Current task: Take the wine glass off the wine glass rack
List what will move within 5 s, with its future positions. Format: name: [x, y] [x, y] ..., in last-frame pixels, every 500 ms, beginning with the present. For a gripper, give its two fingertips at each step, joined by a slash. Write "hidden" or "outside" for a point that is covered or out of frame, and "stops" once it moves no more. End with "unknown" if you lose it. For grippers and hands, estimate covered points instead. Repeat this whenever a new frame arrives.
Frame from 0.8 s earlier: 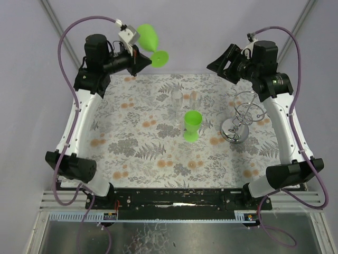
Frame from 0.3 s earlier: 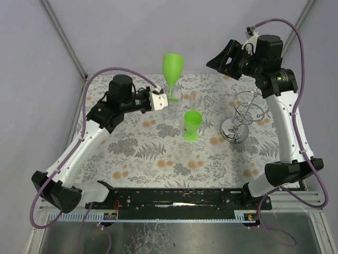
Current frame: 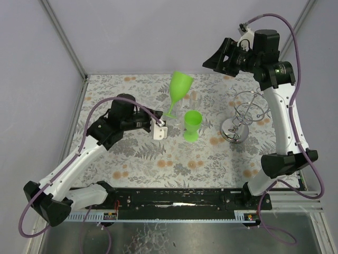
green plastic wine glass: [179, 91] [185, 106] [188, 111] [189, 114] [194, 111] [192, 102] [185, 100] [174, 121] [171, 130] [171, 133] [173, 134]
robot's left gripper: [165, 115]/[165, 115] [167, 126]/[167, 126] [168, 129]/[168, 129] [170, 130]/[170, 130] [171, 123]/[167, 134] [146, 82]/[157, 93] [139, 88]/[153, 88] [137, 88]/[151, 87] stops
robot's right gripper: [203, 65]/[213, 69] [197, 77]/[205, 79] [190, 91]/[197, 92] [187, 102]/[193, 102] [192, 101]/[192, 101] [194, 86]/[194, 86] [178, 98]/[178, 98] [165, 121]/[165, 121] [162, 128]/[162, 128] [165, 133]/[165, 133] [161, 134]/[172, 129]

